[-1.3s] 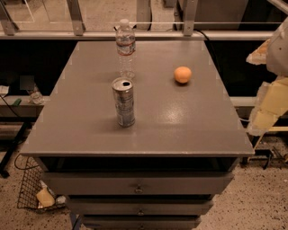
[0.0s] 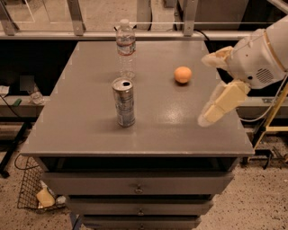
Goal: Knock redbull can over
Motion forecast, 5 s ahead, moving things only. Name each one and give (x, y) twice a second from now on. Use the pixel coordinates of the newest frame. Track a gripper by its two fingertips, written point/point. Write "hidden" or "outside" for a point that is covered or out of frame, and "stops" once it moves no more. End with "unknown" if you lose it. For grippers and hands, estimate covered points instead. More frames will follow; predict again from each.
robot gripper: (202, 60)/(201, 123) (180, 64)/(178, 123) (173, 65)/(171, 123) (170, 66)/(166, 123) (160, 73)/(153, 126) (152, 75)/(145, 126) (144, 77)/(137, 127) (137, 79)/(130, 129) (125, 88)/(120, 122) (121, 96)/(118, 112) (122, 95)/(119, 110)

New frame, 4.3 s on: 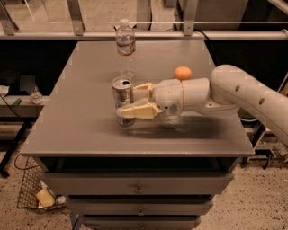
Red Bull can: (124, 101) (125, 100) (134, 97) (145, 93) (149, 97) (147, 104) (145, 106) (142, 109) (143, 113) (144, 118) (143, 116)
robot gripper: (121, 96)/(117, 112) (122, 95)/(119, 111) (130, 92)/(129, 108) (141, 88)/(145, 104) (144, 91)/(149, 109) (143, 96)/(147, 115) (140, 99)/(145, 117) (137, 101)/(143, 119) (134, 97)/(146, 125) (132, 91)/(152, 131) (146, 79)/(167, 122)

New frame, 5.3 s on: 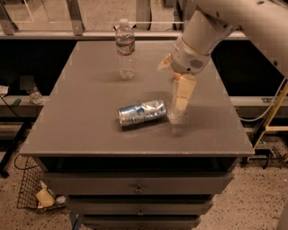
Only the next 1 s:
robot gripper: (159, 68)/(179, 112) (199, 51)/(212, 101) (242, 36)/(248, 93)

